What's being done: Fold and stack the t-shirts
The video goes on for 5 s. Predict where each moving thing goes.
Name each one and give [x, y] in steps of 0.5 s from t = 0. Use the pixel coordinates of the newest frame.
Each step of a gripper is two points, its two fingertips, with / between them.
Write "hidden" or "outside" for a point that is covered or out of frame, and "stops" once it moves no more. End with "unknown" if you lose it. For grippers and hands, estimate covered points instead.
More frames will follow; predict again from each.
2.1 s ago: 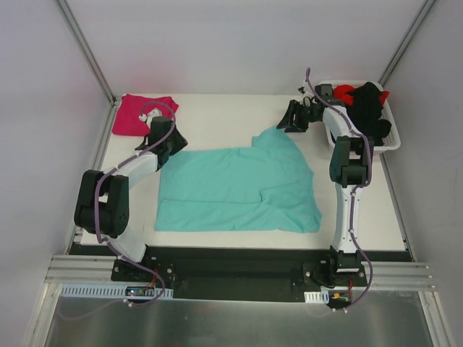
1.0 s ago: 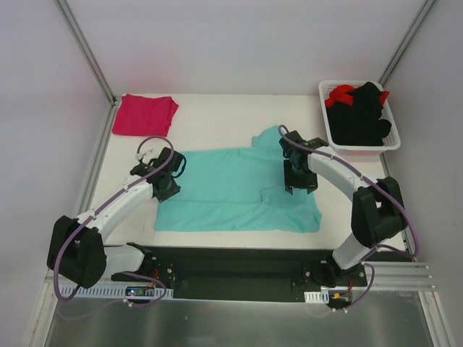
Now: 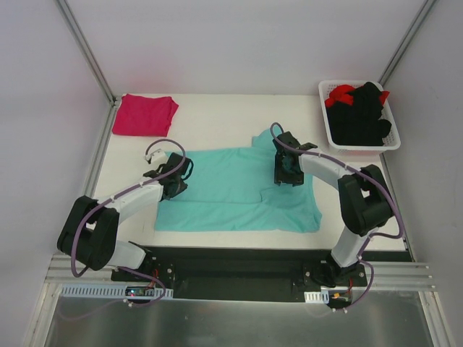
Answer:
teal t-shirt: [242, 188] [243, 187] [244, 190] [246, 195] [247, 202] stops
robot's left gripper: [173, 189]/[178, 186] [175, 194]/[180, 191] [176, 194]/[181, 191] [173, 204]/[177, 201] [168, 204]/[174, 200] [180, 162]/[186, 159] [190, 151]/[196, 148] stops
robot's right gripper: [280, 184]/[293, 184] [283, 187]/[296, 187] [284, 188]/[296, 189] [290, 202]/[303, 203] [292, 202]/[306, 203] [290, 154]/[304, 156] [284, 144]/[294, 145] [287, 132]/[297, 133] [290, 140]/[300, 142] [289, 140]/[299, 142] [283, 141]/[292, 142]

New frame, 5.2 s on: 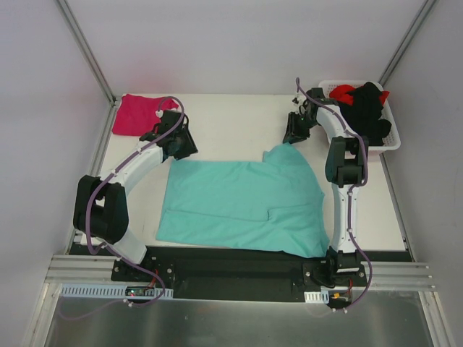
teal t-shirt: [247, 203] [247, 203] [247, 203] [247, 203] [247, 203] [247, 203] [248, 203] [248, 203] [248, 203] [248, 200] [247, 193]
robot's left gripper: [190, 153]/[197, 150] [187, 156]/[193, 152] [172, 161]/[177, 157] [172, 153]/[178, 149] [169, 164]/[175, 159] [169, 160]/[175, 155] [171, 160]/[177, 155] [176, 159]/[176, 159] [174, 163]/[174, 163] [172, 160]/[172, 159] [169, 157]/[170, 157]
robot's right gripper: [285, 142]/[289, 143] [290, 144]/[290, 144] [290, 145]/[290, 145] [290, 145]/[290, 145] [290, 145]/[290, 145] [291, 145]/[291, 145] [291, 145]/[291, 145] [292, 145]/[292, 145] [293, 142]/[293, 142] [294, 131]/[294, 131] [295, 124]/[295, 124]

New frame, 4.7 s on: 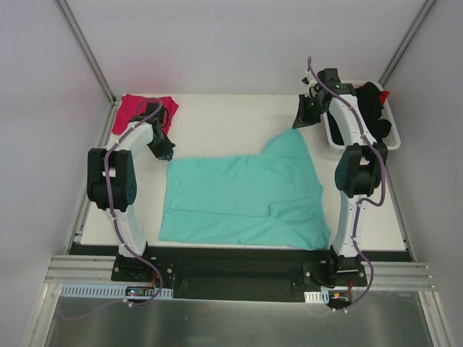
teal t-shirt: [248, 197] [247, 189] [245, 184] [243, 180] [243, 183] [243, 187] [243, 192] [242, 196] stops
robot's left gripper: [170, 159]/[171, 158] [169, 148]/[170, 148] [172, 143]/[172, 143] [171, 136]/[172, 136] [171, 147]/[171, 147] [168, 149]/[168, 149] [165, 164]/[165, 164] [163, 167]/[164, 167] [162, 171]/[163, 171] [163, 173]/[163, 173] [155, 178]/[171, 168]
robot's right gripper: [295, 127]/[295, 127] [295, 121]/[295, 121] [294, 118]/[294, 118] [294, 117]/[294, 117] [296, 122]/[296, 122] [295, 140]/[295, 140] [300, 158]/[300, 158] [298, 177]/[298, 177] [297, 189]/[297, 189] [295, 197]/[295, 197] [285, 204]/[307, 201]

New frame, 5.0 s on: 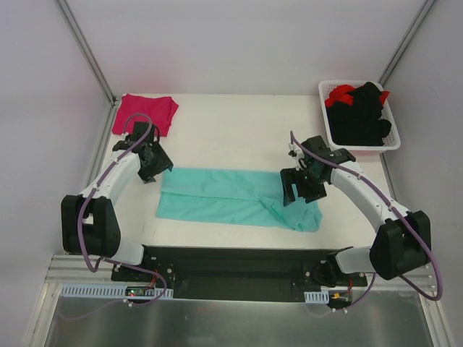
robot's left gripper: [156, 178]/[170, 169] [156, 168]/[176, 155] [179, 180]/[202, 171] [169, 178]/[192, 167] [163, 179]/[186, 167] [162, 180]/[185, 168] [160, 179]/[183, 167] [160, 179]/[183, 167] [213, 189]/[236, 187] [254, 192]/[274, 192] [262, 195]/[280, 195]
robot's right gripper: [285, 204]/[306, 201] [281, 180]/[304, 177] [274, 197]/[296, 196] [267, 197]/[287, 196] [257, 200]/[276, 198] [245, 207]/[265, 203] [243, 222]/[263, 216] [245, 193]/[268, 186] [298, 201]/[298, 201] [310, 200]/[310, 200] [303, 168]/[303, 168]

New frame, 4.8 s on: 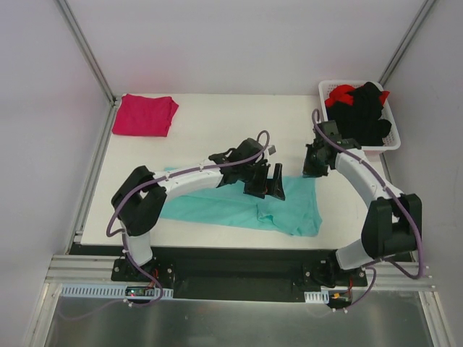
robot's left gripper: [266, 196]/[285, 197] [239, 183]/[257, 179] [222, 176]/[242, 172] [165, 169]/[186, 160] [169, 174]/[180, 169] [165, 176]/[168, 174] [167, 173]/[168, 173] [168, 173]/[168, 173] [168, 173]/[168, 173] [168, 173]/[169, 172] [182, 160]/[193, 155]
robot's right gripper: [304, 175]/[304, 175] [301, 170]/[301, 170] [303, 176]/[303, 176] [304, 175]/[304, 175] [305, 179]/[305, 179] [305, 179]/[305, 179] [305, 181]/[305, 181] [305, 187]/[305, 187] [310, 187]/[310, 187] [311, 185]/[311, 185] [300, 169]/[301, 169]

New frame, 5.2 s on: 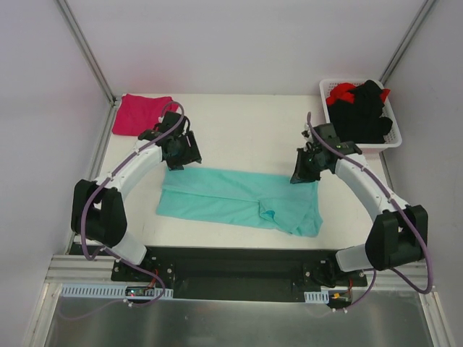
robot's left gripper: [185, 167]/[200, 161] [182, 173]/[197, 168] [181, 176]/[196, 171] [181, 177]/[196, 171] [188, 181]/[204, 176] [214, 196]/[228, 192] [213, 196]/[228, 192] [211, 193]/[226, 189] [211, 194]/[226, 190] [223, 190]/[237, 188] [230, 189]/[244, 187]
robot's right gripper: [292, 181]/[292, 182] [273, 202]/[273, 202] [267, 205]/[267, 205] [262, 216]/[262, 216] [261, 207]/[261, 207] [272, 202]/[272, 202] [273, 208]/[273, 208] [268, 218]/[268, 218] [265, 217]/[265, 217] [277, 204]/[277, 204] [285, 221]/[285, 221]

